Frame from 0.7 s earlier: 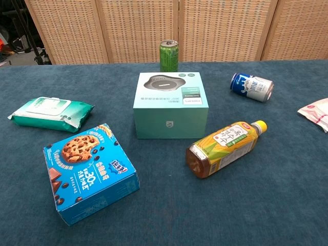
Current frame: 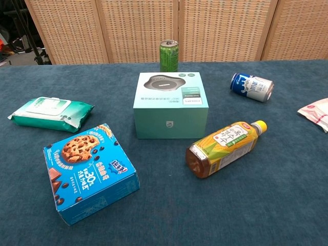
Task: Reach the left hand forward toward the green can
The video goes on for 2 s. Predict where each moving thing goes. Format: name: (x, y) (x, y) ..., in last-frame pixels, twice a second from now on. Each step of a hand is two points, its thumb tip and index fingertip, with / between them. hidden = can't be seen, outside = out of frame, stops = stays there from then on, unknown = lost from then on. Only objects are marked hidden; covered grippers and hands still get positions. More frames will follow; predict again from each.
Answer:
left robot hand: outside outside (93, 41)/(97, 14) (138, 62)/(146, 39) (155, 68)/(163, 46)

